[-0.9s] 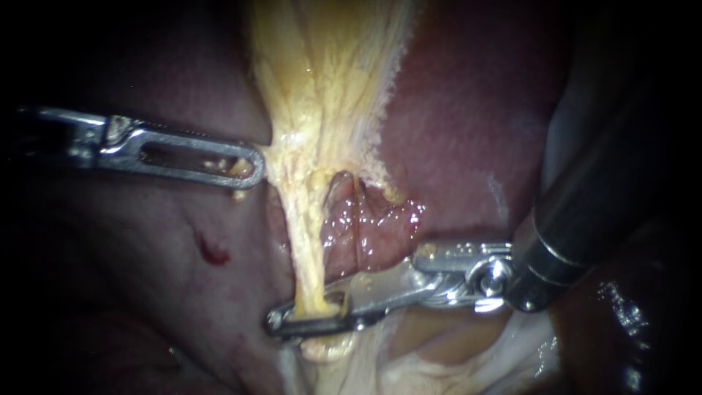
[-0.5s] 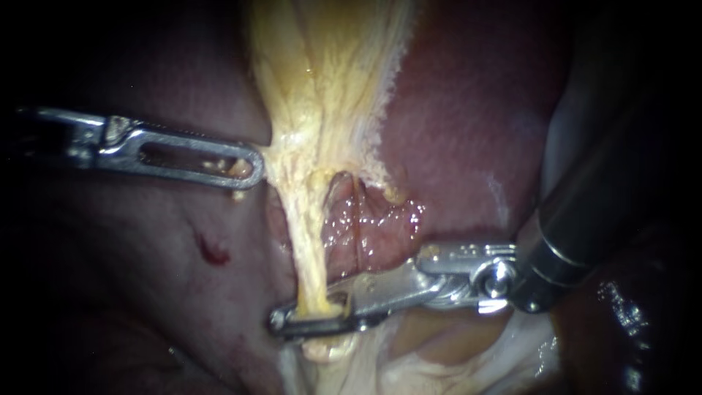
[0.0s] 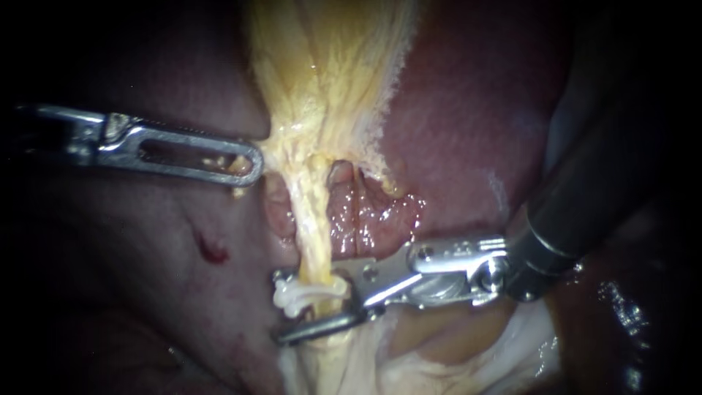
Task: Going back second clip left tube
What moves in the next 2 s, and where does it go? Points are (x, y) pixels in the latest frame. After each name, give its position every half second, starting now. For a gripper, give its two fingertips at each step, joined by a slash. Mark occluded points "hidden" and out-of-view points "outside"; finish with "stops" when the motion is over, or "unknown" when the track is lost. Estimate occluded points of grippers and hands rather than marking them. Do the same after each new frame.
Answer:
white surgical clip: (308, 287) (307, 278) (309, 277) (317, 277) (325, 274)
white surgical clip: (306, 301) (308, 294) (312, 293) (318, 294) (324, 293)
pale yellow cystic duct: (314, 248) (314, 246) (317, 246) (329, 246) (340, 246)
left gripper: (262, 165)/(259, 169) (262, 165)/(259, 169) (268, 166)/(265, 170) (297, 175)/(293, 178) (333, 185)/(329, 190)
right gripper: (275, 276)/(276, 339) (305, 245)/(301, 310) (385, 203)/(390, 274) (407, 191)/(412, 261) (409, 191)/(415, 262)

